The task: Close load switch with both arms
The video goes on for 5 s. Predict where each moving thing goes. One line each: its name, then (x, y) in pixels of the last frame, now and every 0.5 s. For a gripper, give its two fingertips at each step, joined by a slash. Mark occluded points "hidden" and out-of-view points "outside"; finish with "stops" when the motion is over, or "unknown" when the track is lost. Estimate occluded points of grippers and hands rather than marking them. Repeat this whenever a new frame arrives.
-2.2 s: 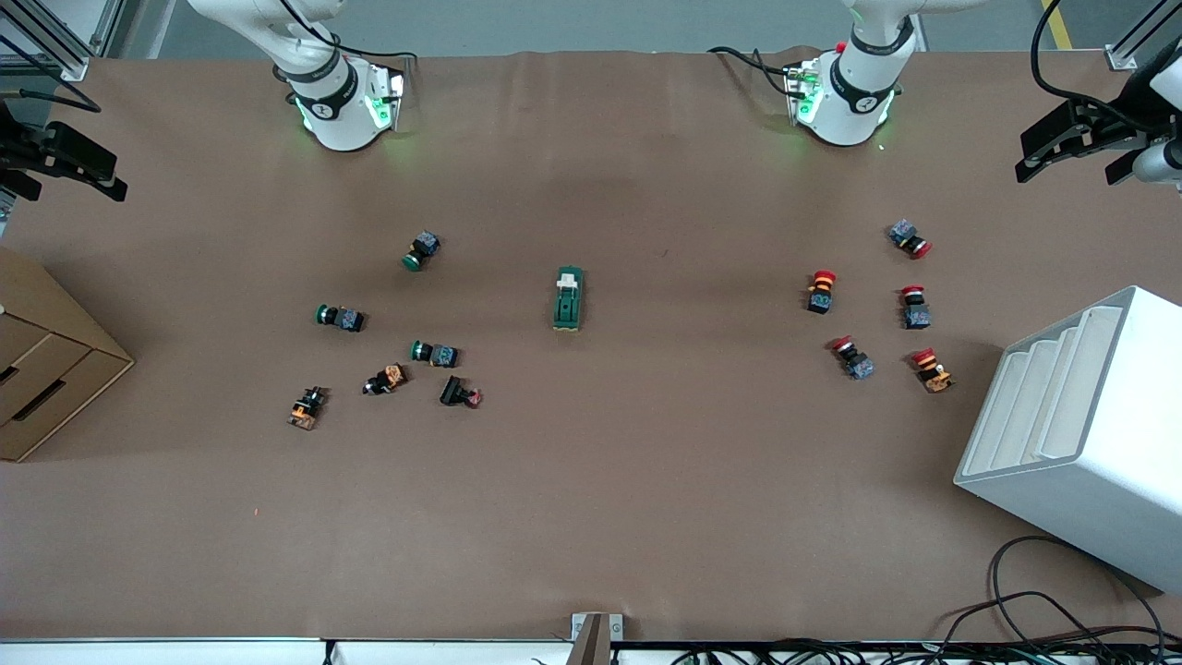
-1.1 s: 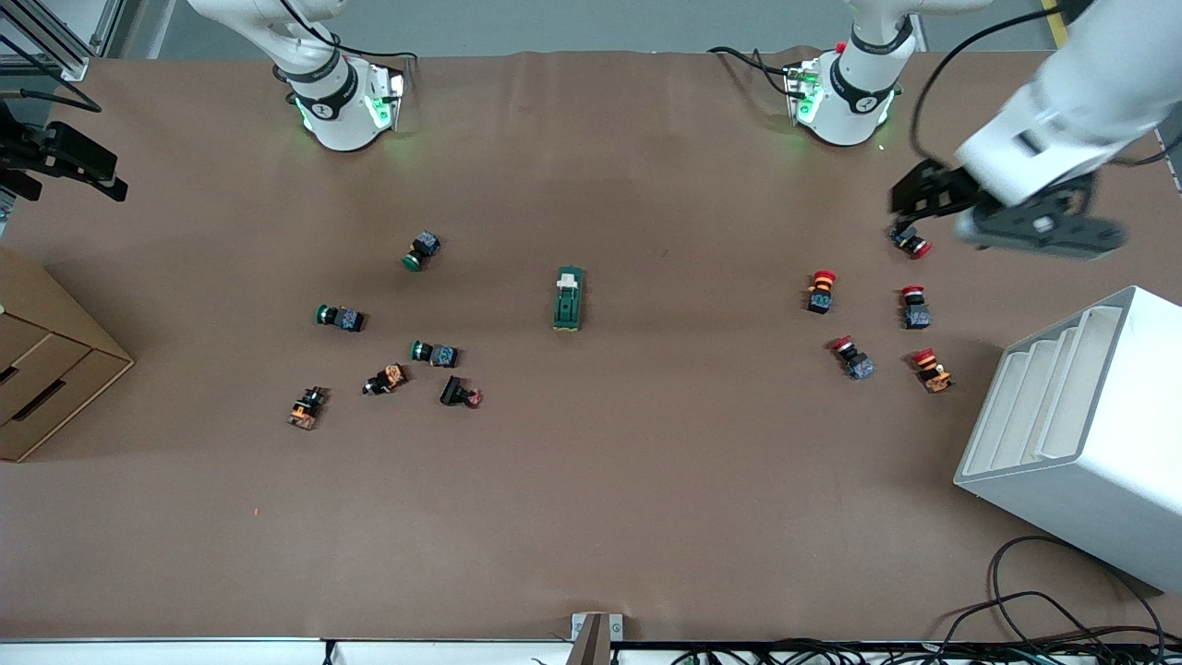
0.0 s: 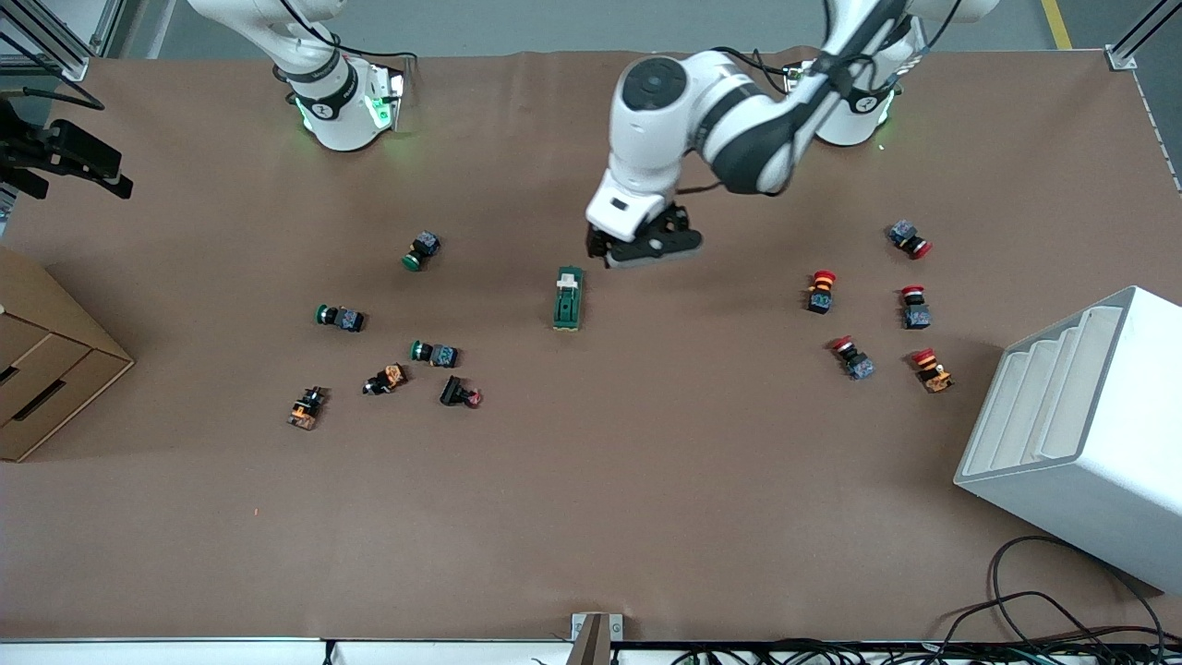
robot's left gripper: (607, 264)/(660, 254) (570, 256)/(619, 243) (544, 251)/(590, 246) (546, 250)/(591, 248) (545, 256)/(589, 256) (549, 271)/(593, 273) (550, 270)/(594, 272) stops
robot's right gripper: (48, 192)/(127, 191) (68, 216)/(143, 216) (92, 258)/(164, 255) (176, 260)/(242, 274) (363, 280)/(414, 310) (474, 262)/(516, 293) (536, 255)/(572, 285) (556, 263)/(591, 290) (564, 266)/(598, 292) (570, 274)/(603, 300) (572, 276)/(605, 303)

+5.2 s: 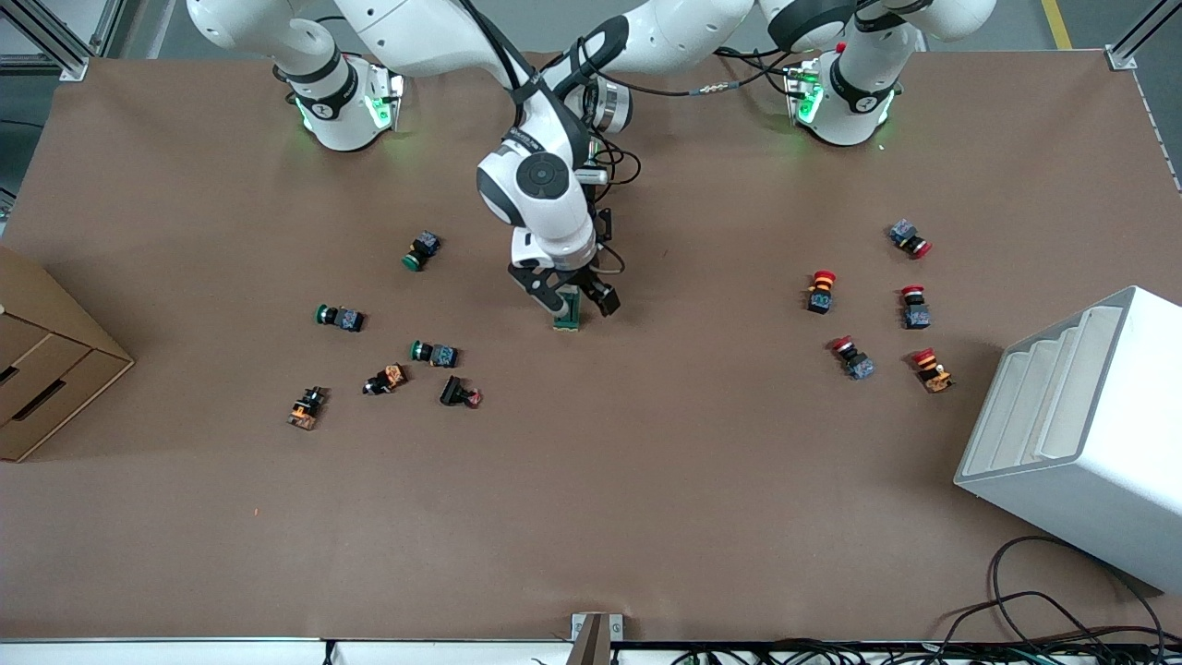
white lever of green load switch: (567, 294) (565, 308) hidden hidden hidden hidden hidden (565, 320) stops
robot's left gripper: (550, 261)/(593, 263) (550, 261)/(594, 263) (550, 261)/(594, 263) (550, 261)/(594, 263) (550, 260)/(594, 263) (551, 261)/(594, 262) (551, 261)/(594, 262) (553, 257)/(596, 256) (538, 249)/(581, 240) (531, 246)/(575, 227) (604, 313)/(652, 284)
robot's right gripper: (573, 285)/(606, 312) (567, 305)/(600, 334) (565, 311)/(597, 339) (564, 320)/(597, 349) (564, 323)/(597, 351) (564, 324)/(596, 352) (556, 336)/(589, 365) (511, 359)/(549, 390) (395, 364)/(444, 386) (236, 342)/(296, 348) (114, 314)/(181, 315)

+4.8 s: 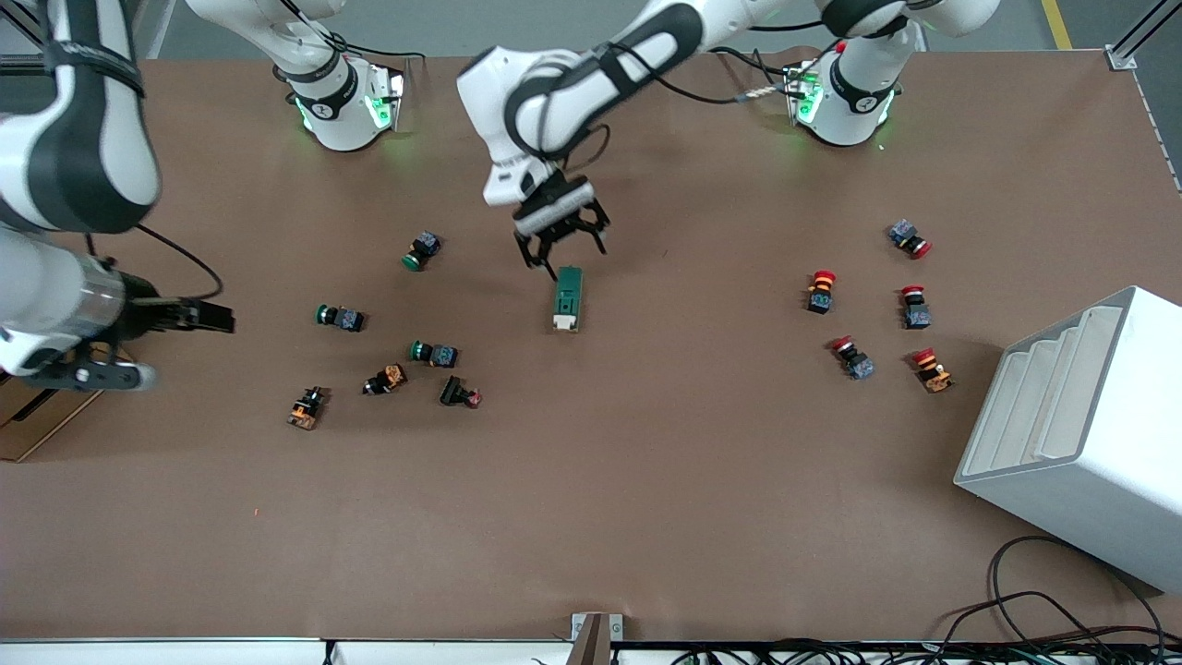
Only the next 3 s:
robot's left gripper: (558, 280)/(602, 255) (671, 341)/(725, 310) (830, 353)/(899, 330) (990, 304)/(1070, 297) (1004, 232)/(1087, 235) (1002, 177)/(1087, 181) (1006, 178)/(1091, 181)
robot's right gripper: (164, 324)/(228, 325) (85, 306)/(157, 306) (69, 301)/(143, 302) (80, 272)/(153, 271) (72, 255)/(147, 253) (60, 237)/(137, 234) (54, 179)/(132, 177)

